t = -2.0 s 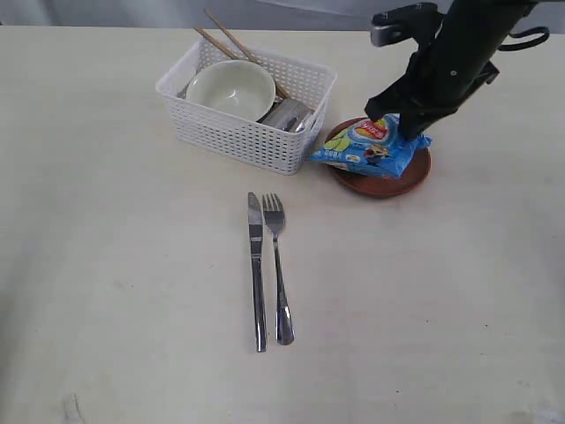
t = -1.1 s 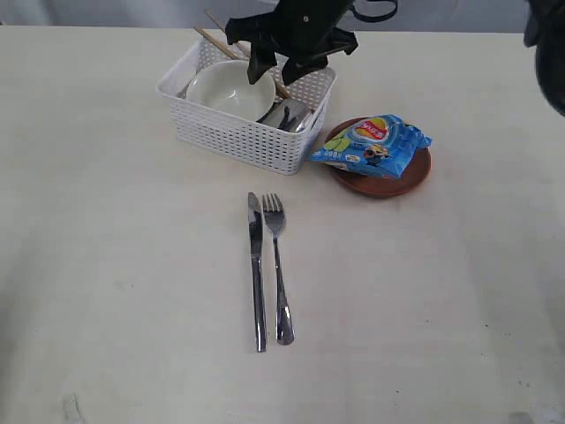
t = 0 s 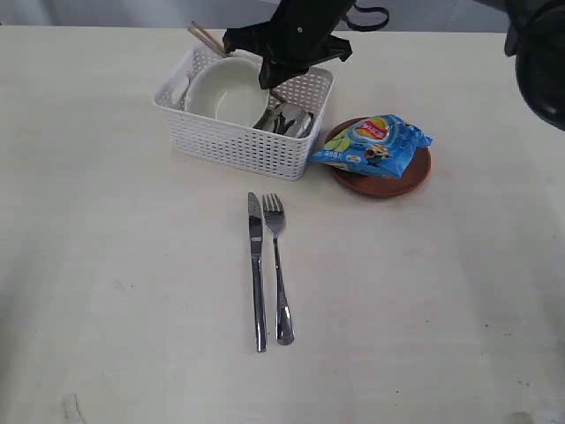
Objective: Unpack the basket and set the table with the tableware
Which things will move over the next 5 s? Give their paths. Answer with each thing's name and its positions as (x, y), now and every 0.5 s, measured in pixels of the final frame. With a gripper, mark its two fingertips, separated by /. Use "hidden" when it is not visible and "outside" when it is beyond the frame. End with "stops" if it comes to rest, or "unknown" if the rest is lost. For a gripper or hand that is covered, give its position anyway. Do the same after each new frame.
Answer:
white bowl: (227, 95) (237, 82) (274, 52) (309, 15) (365, 112) (385, 248) (382, 262) (385, 270) stops
robot's right gripper: (262, 82)/(264, 82) (266, 56)/(267, 56) (305, 21)/(307, 21) outside (420, 82)/(422, 83) (434, 224)/(436, 224) (434, 253)/(436, 254) (421, 253)/(452, 254) (375, 91)/(425, 94) (274, 68)/(333, 79) (224, 53)/(274, 53)

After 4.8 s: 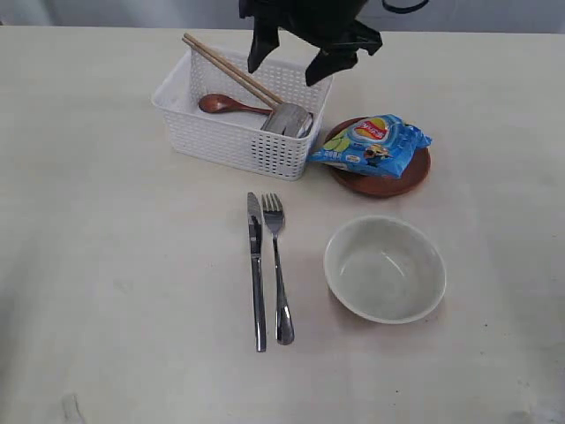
wooden chopstick: (243, 83) (243, 83) (242, 84) (238, 86) (233, 92) (275, 89) (318, 85) (349, 114) (364, 192) (379, 269) (376, 268)
wooden chopstick: (247, 78) (247, 78) (246, 79) (241, 83) (224, 93) stops
white plastic basket: (244, 113) (244, 113) (244, 113) (238, 115) (217, 123) stops
metal cup: (286, 126) (286, 126) (286, 126) (273, 127) (217, 127) (201, 124) (185, 121) (175, 119) stops
wooden spoon: (251, 109) (251, 109) (251, 109) (247, 111) (231, 119) stops
robot's right gripper: (246, 66)/(300, 79) (231, 85)/(273, 60) (237, 105)/(269, 79) (248, 94)/(252, 91) (221, 88)/(224, 84) (220, 41)/(223, 37) (290, 36)/(295, 34) (353, 134)/(359, 133) (369, 247)/(375, 247) (373, 266)/(380, 266) (370, 265)/(376, 266)

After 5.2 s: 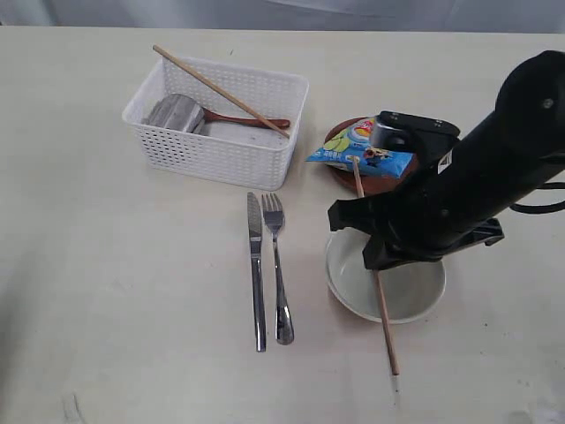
wooden chopstick: (222, 92) (222, 92) (222, 92) (222, 92) (222, 92) (222, 93) (221, 94) (221, 85) (221, 56) (313, 61) (369, 116)
robot's right gripper: (369, 261)/(375, 262) (347, 259)/(386, 262) (297, 94)/(338, 97) (203, 60)/(239, 56) (212, 108)/(234, 88) (221, 114)/(239, 91) (218, 120)/(235, 99) (227, 109)/(230, 105) (215, 60)/(219, 56) (295, 36)/(301, 34) (387, 154)/(394, 154)

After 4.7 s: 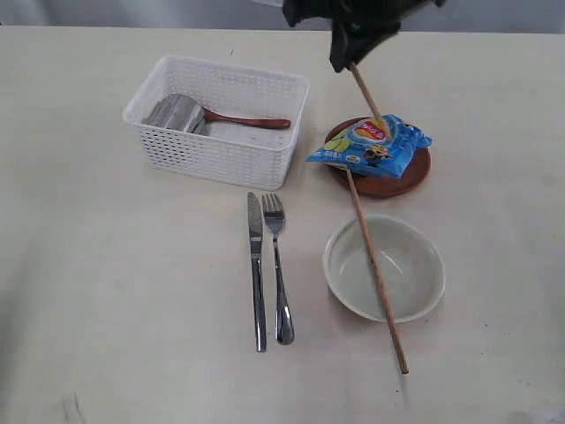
wooden chopstick: (350, 63) (382, 152) (435, 203) (542, 140) (550, 201) (526, 226) (516, 197) (512, 187) (512, 185) (512, 175) (492, 175)
robot's right gripper: (337, 71)/(344, 70) (389, 213)/(396, 213) (404, 220)/(410, 217) outside outside (553, 253)/(545, 219) (546, 174)/outside (488, 154)/(515, 177) (480, 174)/(504, 196) (479, 174)/(495, 189) (493, 189)/(496, 191)

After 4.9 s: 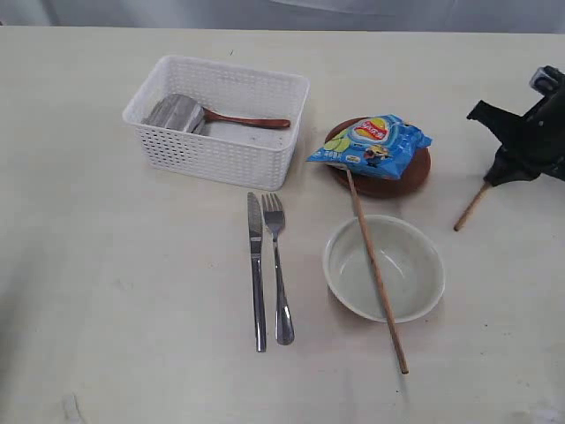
wooden chopstick: (503, 166) (448, 210) (394, 254) (393, 265) (374, 269) stops
robot's left gripper: outside outside outside outside outside outside outside outside outside outside (146, 61)/(196, 57)
robot's right gripper: (491, 182)/(494, 185) (519, 183)/(523, 183) (386, 242)/(391, 242) (387, 254)/(391, 255) (379, 247)/(379, 247) (367, 164)/(367, 164) (371, 86)/(413, 84) (483, 5)/(562, 14) outside outside (537, 57)/outside

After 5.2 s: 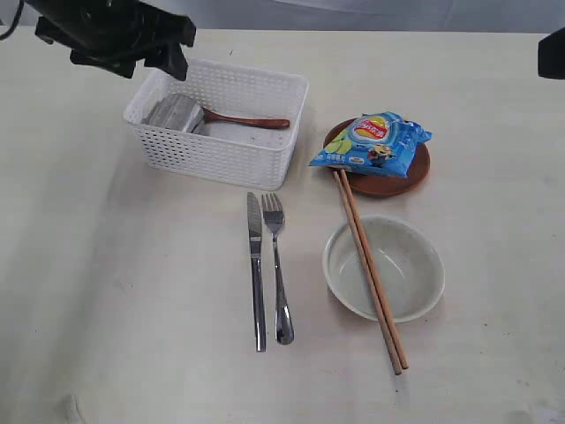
white plastic basket: (217, 123) (214, 124) (207, 123) (195, 125) stops
metal cup: (175, 119) (171, 118) (166, 117) (168, 123) (207, 122) (237, 124) (244, 126) (243, 133) (242, 136) (242, 134) (243, 131)
wooden spoon: (231, 119) (229, 119) (224, 118) (215, 120) stops
steel table knife: (257, 271) (257, 271) (257, 271) (254, 274) (254, 274) (254, 274) (254, 274) (254, 281) stops
robot's left gripper: (144, 77)/(192, 81) (154, 103)/(198, 105) (148, 112)/(193, 118) (155, 128)/(199, 133) (170, 45)/(170, 45) (208, 61)/(248, 73) (258, 91)/(260, 137) (247, 113)/(236, 156) (248, 117)/(238, 158) (245, 111)/(245, 111) (194, 59)/(215, 86)
robot's right gripper: (541, 58)/outside (516, 125)/outside (513, 123)/(562, 116) (513, 123)/(562, 116) (511, 125)/(560, 117) (504, 131)/(552, 123) (506, 137)/(553, 127) (505, 137)/(553, 127) (501, 140)/(548, 129) stops

